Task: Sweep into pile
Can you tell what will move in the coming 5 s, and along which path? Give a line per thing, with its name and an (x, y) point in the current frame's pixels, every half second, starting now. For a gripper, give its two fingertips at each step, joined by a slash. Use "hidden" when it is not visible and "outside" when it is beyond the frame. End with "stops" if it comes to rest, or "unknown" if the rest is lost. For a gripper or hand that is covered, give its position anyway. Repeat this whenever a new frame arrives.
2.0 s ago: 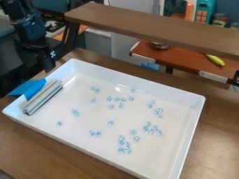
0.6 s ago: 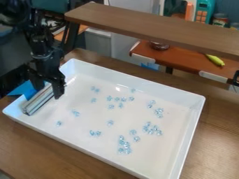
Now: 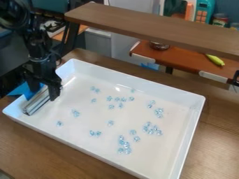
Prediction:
silver aluminum bar: (43, 97) (43, 97) (42, 97) (46, 104) (56, 112) (76, 121) (100, 130) (133, 143) (110, 123) (83, 101) (78, 96)
clear blue beads: (123, 120) (122, 120) (122, 119) (122, 120) (123, 120) (124, 121) (128, 123) (139, 129) (144, 131) stops
black robot gripper: (34, 91)/(54, 100) (36, 93)/(54, 101) (36, 96)/(46, 103) (37, 102)/(48, 109) (47, 109)/(57, 116) (69, 118)/(79, 124) (93, 127)/(104, 133) (125, 142)/(137, 148) (103, 120)/(115, 126) (76, 98)/(87, 104) (71, 93)/(81, 99)

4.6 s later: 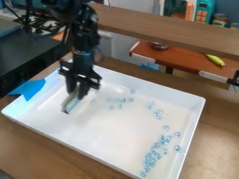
silver aluminum bar: (78, 96) (78, 96) (79, 96) (94, 100) (108, 104) (120, 106) (137, 116) (151, 128) (138, 114) (117, 93) (121, 99)
clear blue beads: (145, 132) (145, 132) (145, 132) (146, 132) (149, 132) (151, 133) (156, 137) (161, 141) (163, 141) (164, 139) (164, 139)
black robot gripper: (70, 93)/(80, 99) (71, 93)/(81, 99) (72, 93)/(81, 99) (87, 98)/(96, 103) (102, 101)/(112, 106) (113, 102)/(123, 108) (131, 112)/(141, 118) (145, 124)/(156, 131) (130, 111)/(141, 117) (108, 91)/(119, 95) (113, 98)/(124, 101)

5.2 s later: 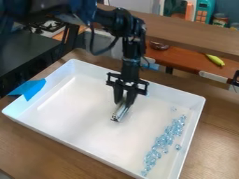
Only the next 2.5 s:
silver aluminum bar: (125, 105) (124, 104) (122, 104) (122, 105) (122, 112) (122, 119)
black robot gripper: (117, 103)/(128, 107) (116, 102)/(126, 106) (115, 101)/(124, 106) (114, 102)/(124, 107) (115, 109)/(125, 114) (115, 116)/(126, 121)

